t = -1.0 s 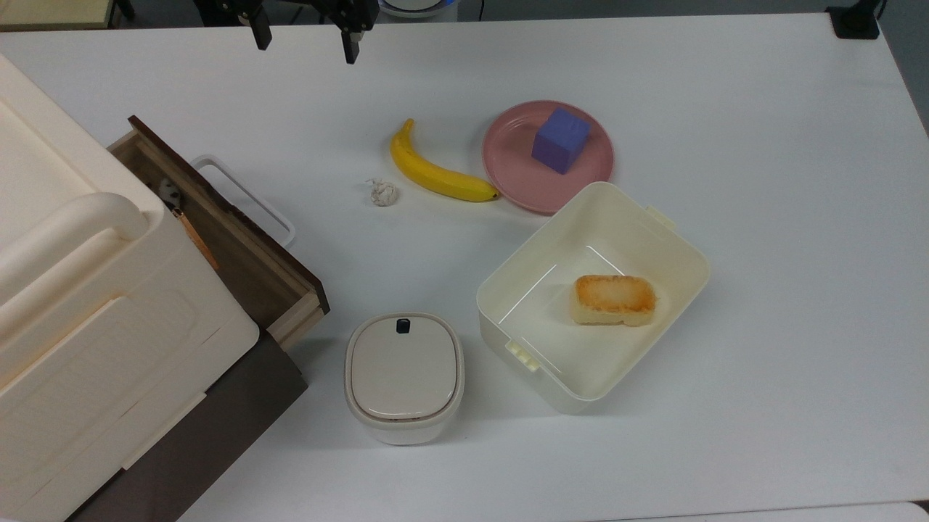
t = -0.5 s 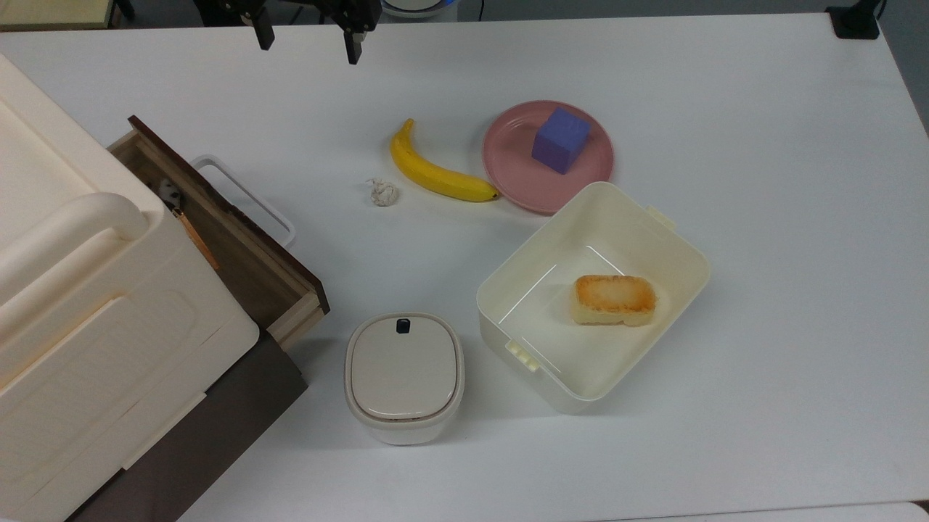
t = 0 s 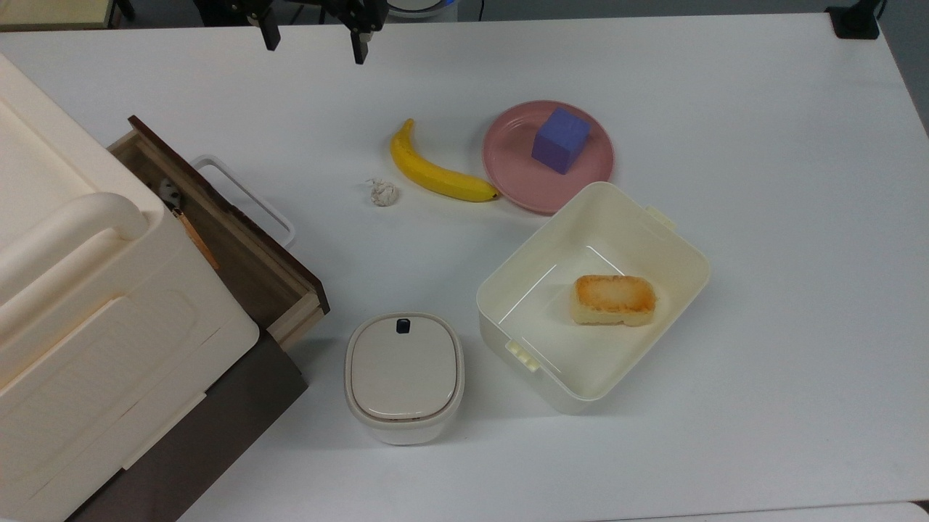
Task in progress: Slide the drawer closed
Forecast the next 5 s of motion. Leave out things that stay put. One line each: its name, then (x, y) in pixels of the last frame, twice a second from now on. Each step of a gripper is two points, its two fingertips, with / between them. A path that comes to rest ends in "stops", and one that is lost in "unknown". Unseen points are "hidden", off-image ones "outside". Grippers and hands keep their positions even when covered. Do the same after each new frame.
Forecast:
brown wooden drawer with white handle: (224, 238) (224, 238) (224, 238) (224, 238) (224, 238) (224, 238) (216, 243) (188, 263) (173, 274) stops
gripper: (279, 46)/(357, 58) (286, 42)/(363, 53) (305, 49)/(362, 56) (336, 73)/(336, 73) (333, 155)/(333, 155) (320, 189)/(320, 189) (265, 230)/(265, 230) (210, 224)/(210, 224) (186, 231)/(187, 231) (220, 163)/(220, 163) (326, 107)/(327, 107)

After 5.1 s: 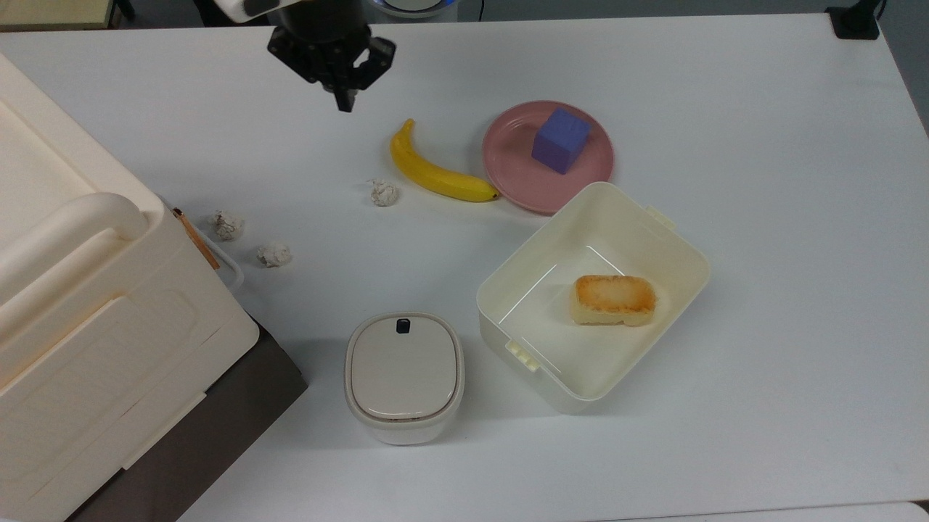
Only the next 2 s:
gripper: (347, 106)/(347, 106) (359, 74)/(360, 74) (317, 52)/(376, 56) (267, 40)/(348, 41) (255, 35)/(335, 41)

